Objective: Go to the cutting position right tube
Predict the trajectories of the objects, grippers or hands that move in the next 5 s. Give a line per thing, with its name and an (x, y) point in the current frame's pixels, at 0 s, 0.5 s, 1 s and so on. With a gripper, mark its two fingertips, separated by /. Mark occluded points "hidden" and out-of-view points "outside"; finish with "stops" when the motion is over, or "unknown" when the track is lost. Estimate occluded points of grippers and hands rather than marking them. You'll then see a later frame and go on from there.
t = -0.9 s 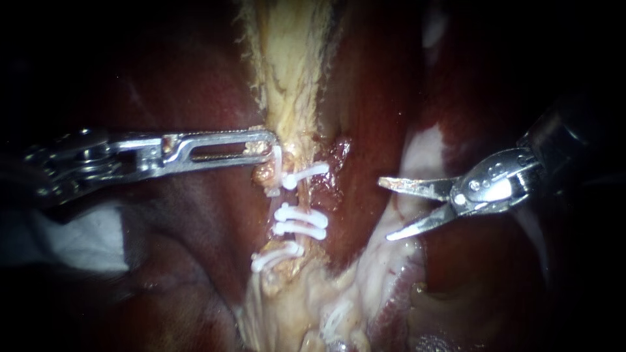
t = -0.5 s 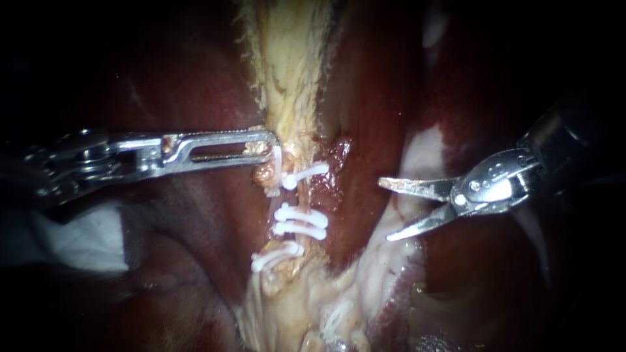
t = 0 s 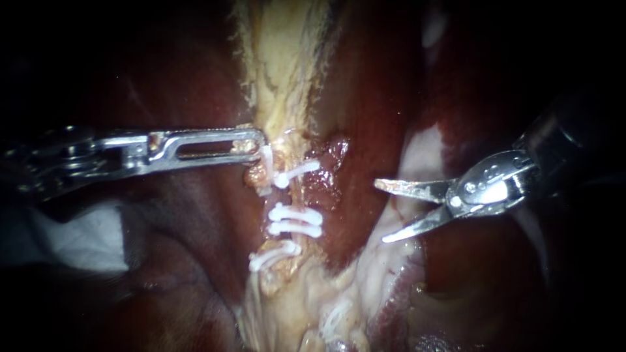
pale yellow gallbladder: (284, 72) (268, 68) (266, 70) (264, 72) stops
thin tissue tube with white clips: (297, 197) (270, 193) (267, 194) (265, 196) (262, 198) (261, 198) (261, 199) (259, 200) stops
left gripper: (264, 139)/(261, 147) (225, 130)/(223, 137) (221, 134)/(219, 140) (218, 137)/(216, 144) (214, 141)/(212, 148) (214, 141)/(212, 148) (213, 142)/(212, 148) (214, 141)/(212, 148) (214, 140)/(213, 147) stops
right gripper: (375, 184)/(382, 240) (365, 186)/(373, 242) (336, 183)/(343, 236) (308, 181)/(313, 229) (280, 178)/(284, 223) (273, 184)/(274, 227) (265, 190)/(264, 232) (254, 196)/(253, 237) (236, 201)/(238, 243) (218, 204)/(224, 246) (209, 196)/(215, 236)

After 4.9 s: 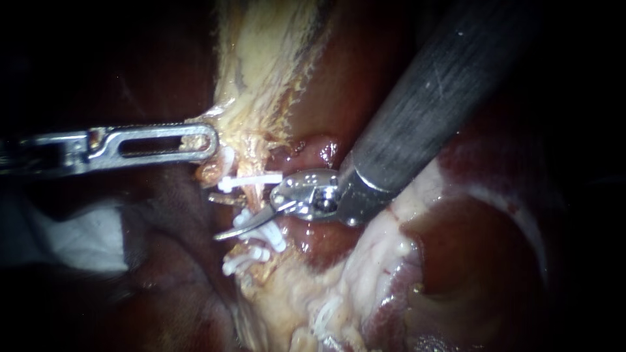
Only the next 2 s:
right gripper: (209, 197)/(215, 238) (209, 192)/(215, 231) (212, 194)/(216, 221) (215, 196)/(217, 210) (216, 198)/(218, 204)

